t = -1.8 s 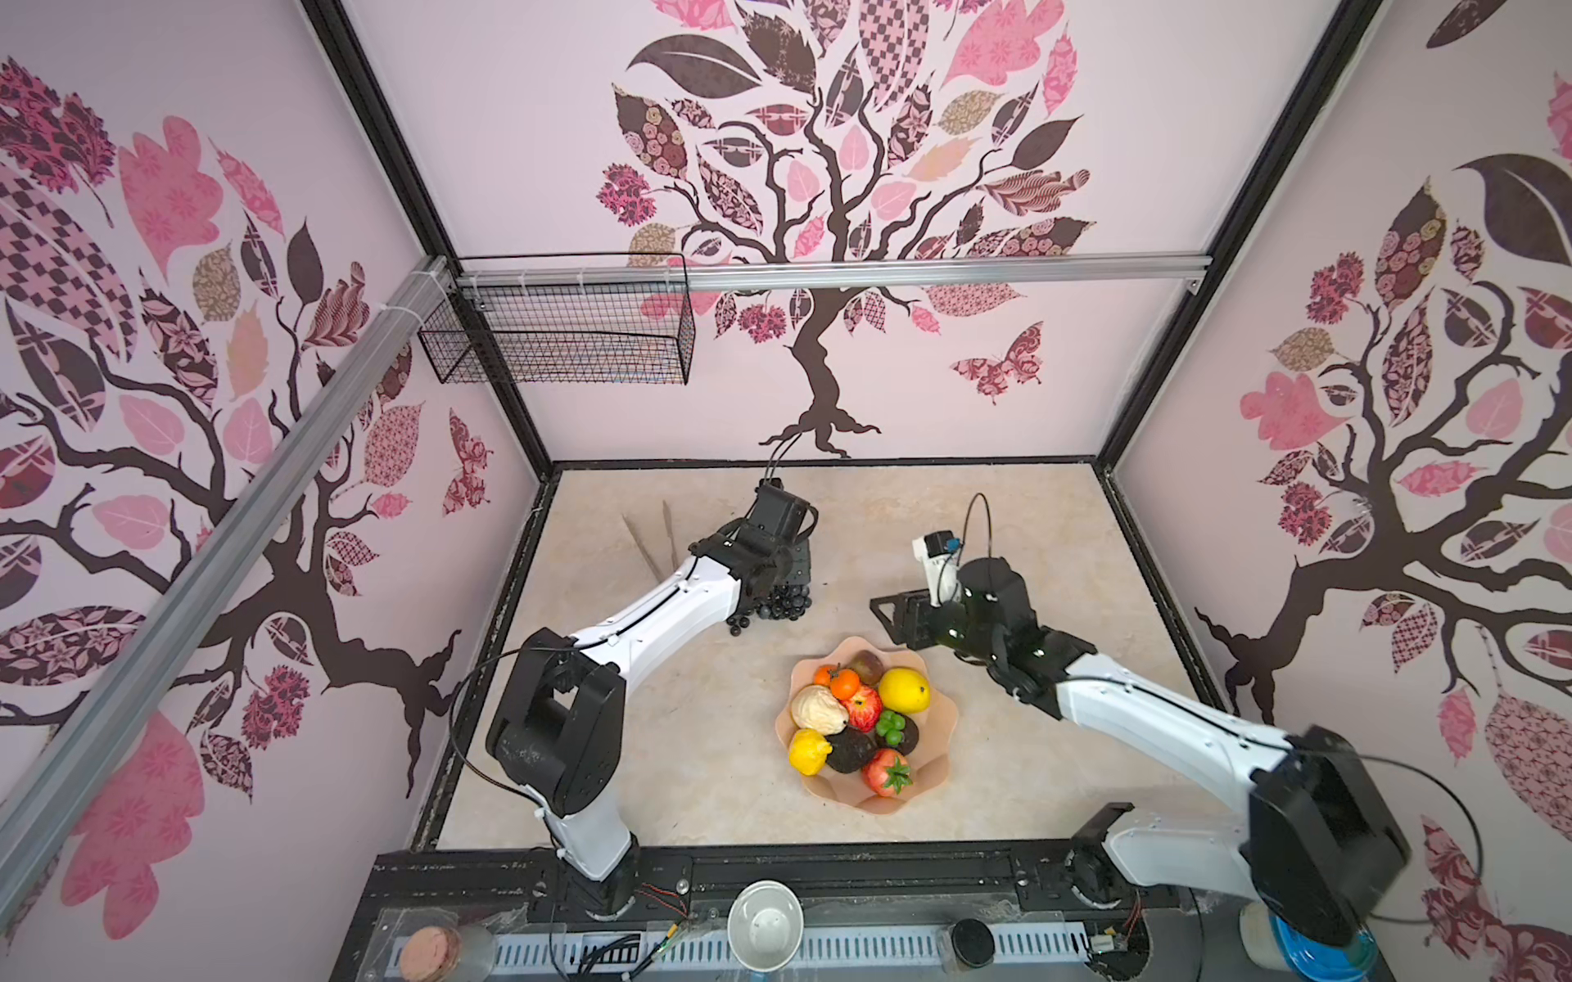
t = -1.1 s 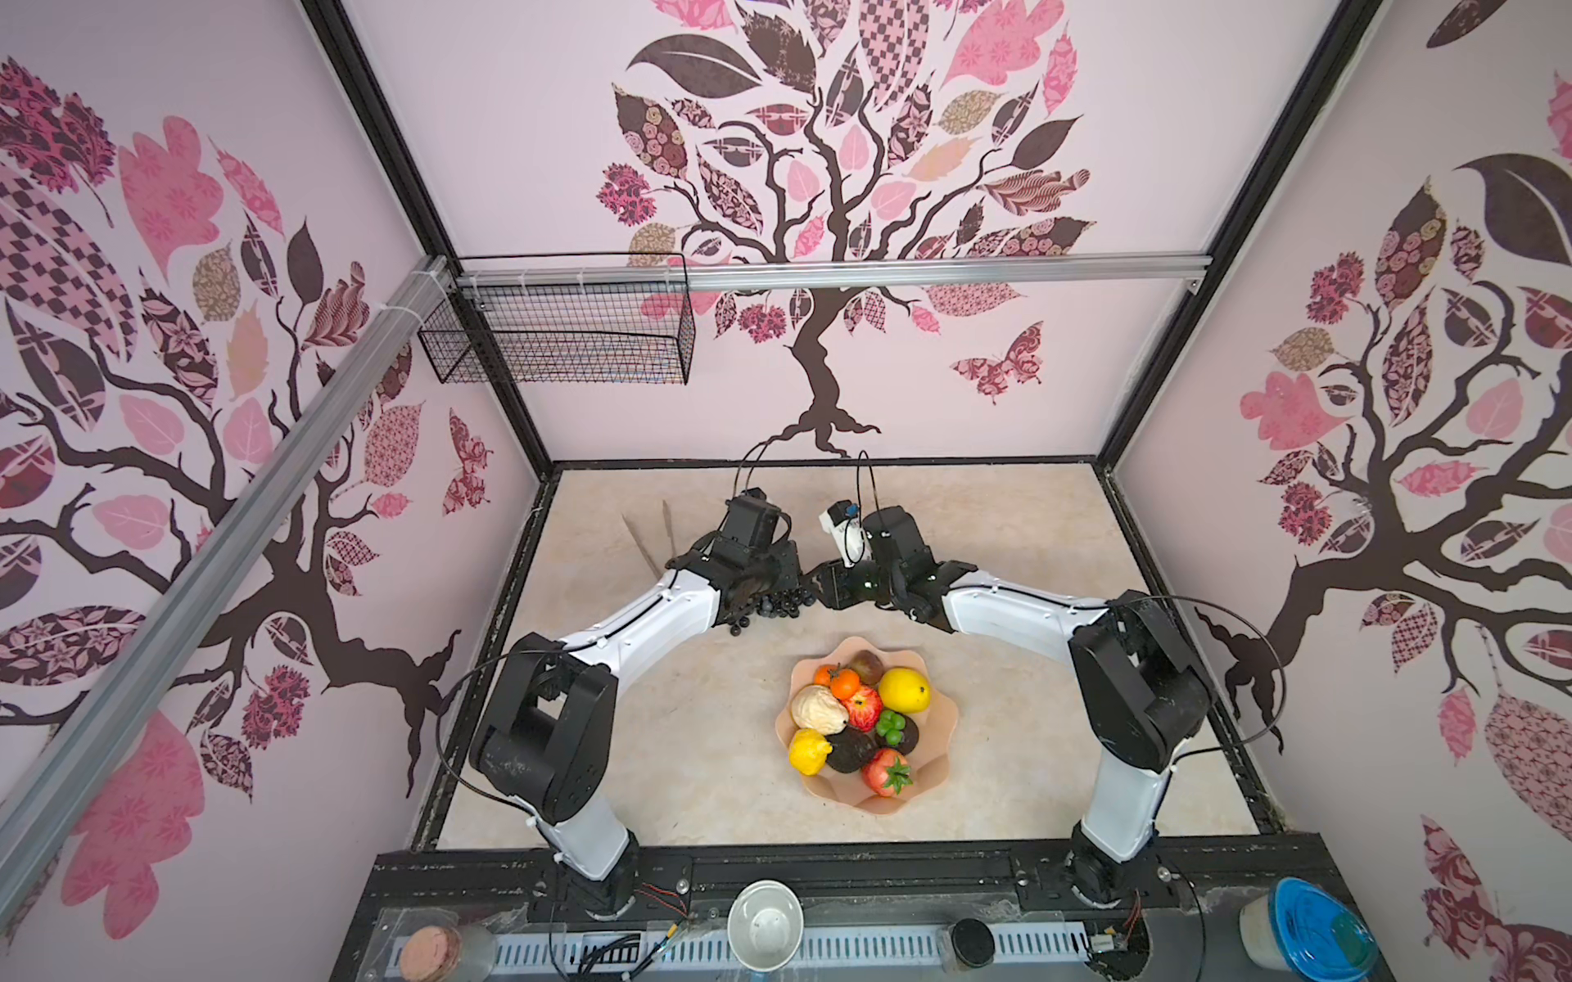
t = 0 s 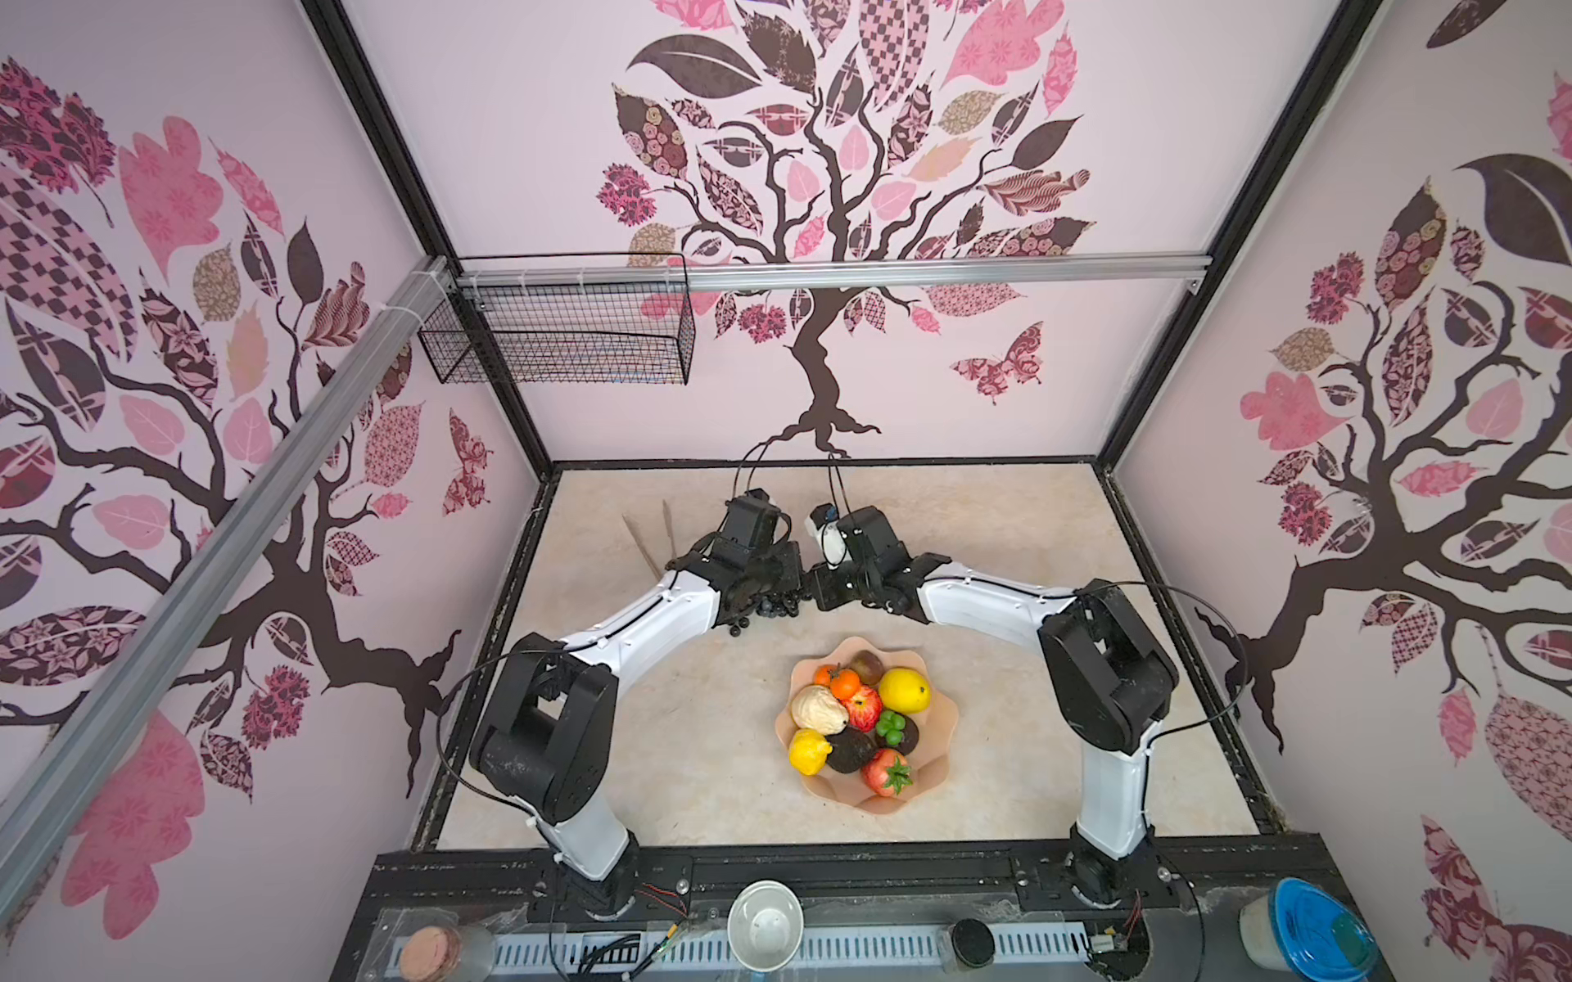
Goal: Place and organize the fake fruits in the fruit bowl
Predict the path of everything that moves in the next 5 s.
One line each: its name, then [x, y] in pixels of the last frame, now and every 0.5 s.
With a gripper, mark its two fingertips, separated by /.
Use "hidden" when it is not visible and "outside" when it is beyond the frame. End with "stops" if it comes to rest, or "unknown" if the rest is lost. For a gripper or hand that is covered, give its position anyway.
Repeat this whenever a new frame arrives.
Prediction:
bunch of dark grapes: [769, 601] [769, 601] [801, 589] [821, 563] [875, 577] [914, 612] [936, 671] [945, 711] [937, 731] [928, 753] [917, 750]
robot's left gripper: [792, 564]/[792, 564] [791, 566]/[792, 566] [759, 577]/[785, 571] [718, 617]/[755, 612] [710, 614]/[748, 610] [702, 616]/[744, 611] stops
robot's right gripper: [802, 582]/[808, 579] [805, 582]/[806, 581] [812, 557]/[814, 556] [828, 519]/[830, 518] [884, 504]/[886, 503] [940, 586]/[942, 584] [956, 646]/[958, 645] [960, 673]/[962, 672] [951, 706]/[953, 705] [931, 728]/[933, 727] [914, 711]/[916, 710]

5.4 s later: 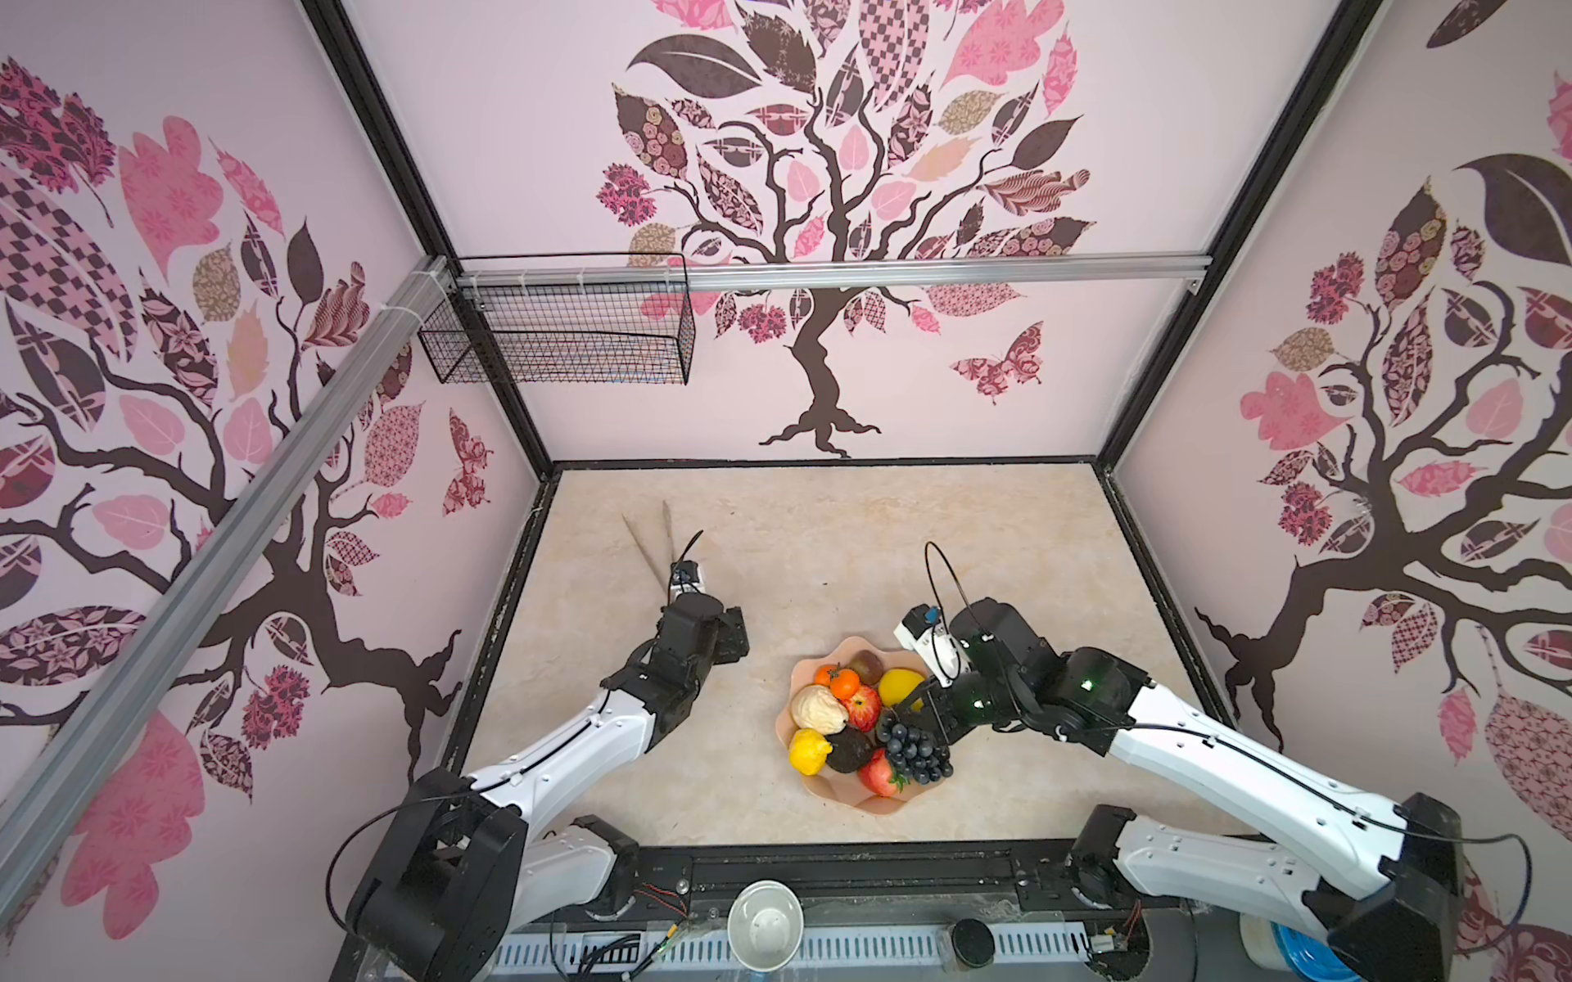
bunch of dark grapes: [911, 746] [908, 749] [904, 751] [904, 767] stops
robot's left gripper: [695, 618]/[740, 613] [695, 618]/[740, 613] [694, 618]/[739, 612] [694, 619]/[738, 613] [692, 618]/[738, 613] [692, 618]/[738, 613] [692, 618]/[738, 613] [692, 617]/[738, 612] [690, 614]/[736, 609] [638, 592]/[701, 576] [569, 608]/[630, 584]
robot's right gripper: [898, 714]/[899, 712] [881, 723]/[883, 722] [877, 726]/[879, 724] [894, 751]/[895, 749] [862, 777]/[864, 775] [853, 771]/[856, 768] [842, 767]/[848, 760] [840, 765]/[857, 745] [873, 678]/[914, 648] [1013, 596]/[1078, 613] [999, 589]/[1064, 594]

